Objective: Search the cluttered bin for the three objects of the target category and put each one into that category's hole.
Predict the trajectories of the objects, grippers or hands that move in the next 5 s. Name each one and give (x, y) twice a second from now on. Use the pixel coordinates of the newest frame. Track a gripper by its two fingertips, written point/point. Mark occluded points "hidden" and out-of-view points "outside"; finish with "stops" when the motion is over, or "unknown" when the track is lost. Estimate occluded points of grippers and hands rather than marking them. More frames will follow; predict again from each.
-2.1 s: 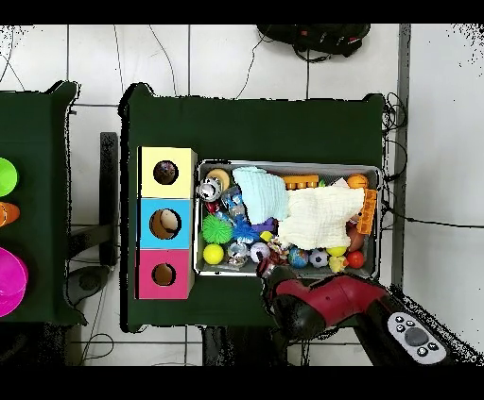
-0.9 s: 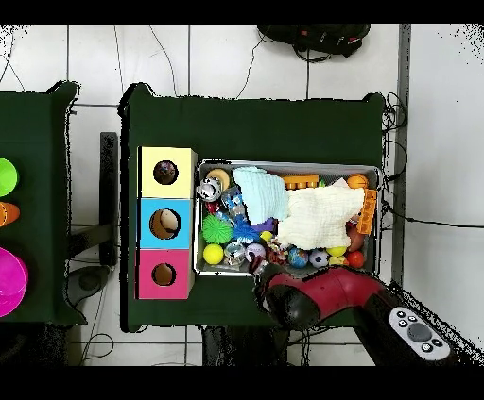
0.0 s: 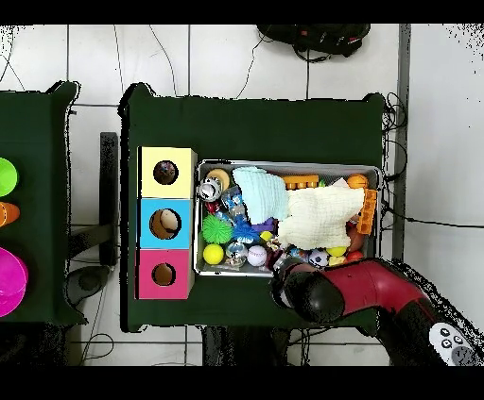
gripper: (275, 253)/(287, 262) (265, 249)/(277, 256) (259, 255)/(271, 261) (261, 259)/(271, 267) (274, 250)/(286, 256) (268, 237)/(282, 241) (262, 237)/(276, 239) (279, 237)/(294, 240) (299, 241)/(313, 246) (291, 244)/(305, 249) (277, 247)/(291, 250)

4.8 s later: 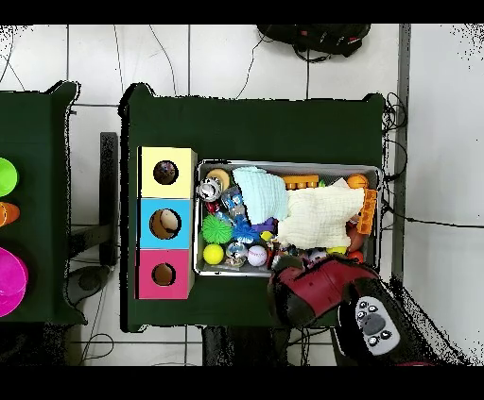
gripper: (283, 246)/(297, 250) (278, 248)/(292, 251) (284, 251)/(298, 254) (283, 256)/(297, 260) (274, 255)/(288, 259) (270, 252)/(283, 255) (272, 249)/(285, 253) (272, 249)/(285, 253) (275, 250)/(275, 250) stops

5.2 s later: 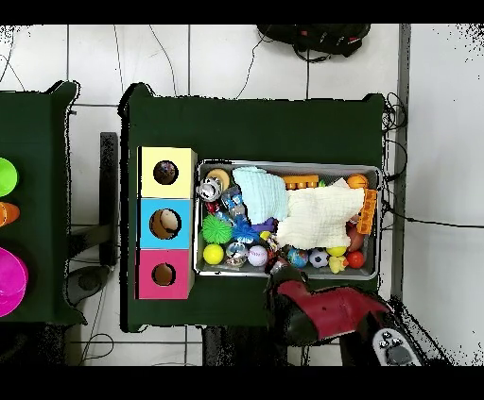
gripper: (285, 254)/(285, 254) (291, 262)/(291, 262) (270, 259)/(270, 259) (243, 254)/(243, 254) (258, 257)/(258, 257) (262, 257)/(262, 257) (256, 253)/(267, 260) (255, 251)/(266, 257) stops

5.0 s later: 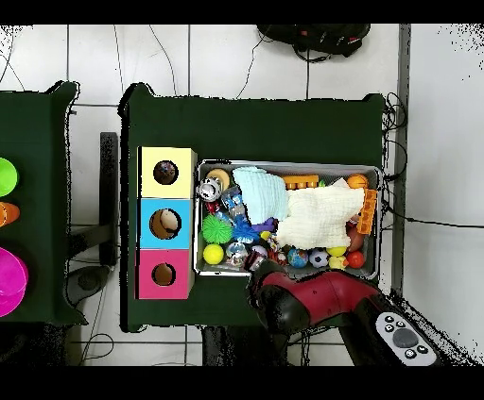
gripper: (255, 249)/(266, 256) (254, 249)/(266, 256) (258, 245)/(269, 252) (272, 243)/(284, 251) (268, 234)/(280, 242) (254, 231)/(266, 238) (254, 234)/(266, 241) (266, 235)/(277, 243) stops

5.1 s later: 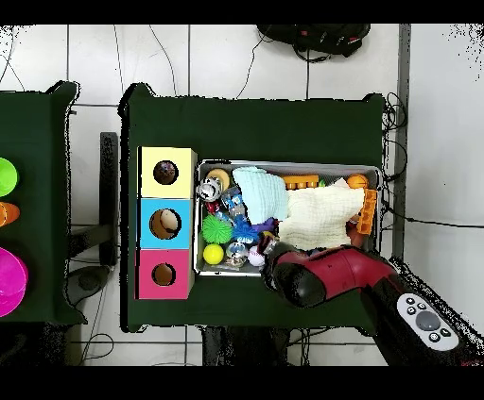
cream cloth: (318, 217) (318, 217) (319, 217) (318, 217) (317, 218) (316, 218) (316, 218) (316, 218) (318, 218) (316, 218) (304, 219)
multicolored patterned cube: hidden hidden (278, 253) (276, 252) (272, 251) (271, 251) (271, 251) (271, 251) (277, 248) (279, 244) (271, 244)
gripper: (267, 236)/(278, 243) (268, 237)/(279, 244) (280, 230)/(291, 238) (277, 235)/(288, 242) (261, 235)/(273, 240) (262, 238)/(274, 242) (270, 242)/(270, 242) (270, 242)/(270, 242) (277, 241)/(277, 241) (281, 239)/(281, 239) (277, 239)/(277, 239)

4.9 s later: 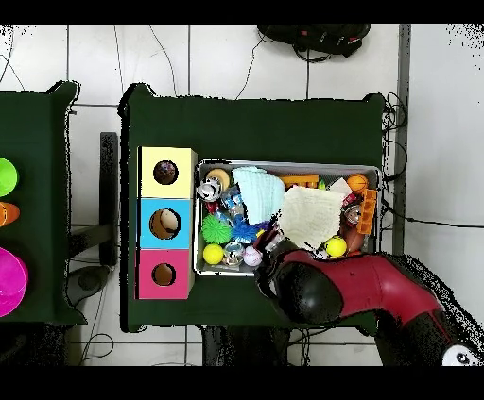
cream cloth: (309, 217) (283, 229) (259, 242) (268, 232) (250, 239) (250, 245) stops
multicolored patterned cube: (272, 242) (265, 255) (254, 263) (249, 261) (224, 262) (212, 252) stops
gripper: (277, 238)/(277, 238) (275, 257)/(275, 257) (268, 267)/(268, 267) (267, 260)/(267, 260) (257, 258)/(274, 269) (255, 264)/(272, 274) (253, 265)/(269, 275) (230, 233)/(247, 235) (226, 230)/(242, 232) (239, 237)/(254, 241) (215, 247)/(230, 249)

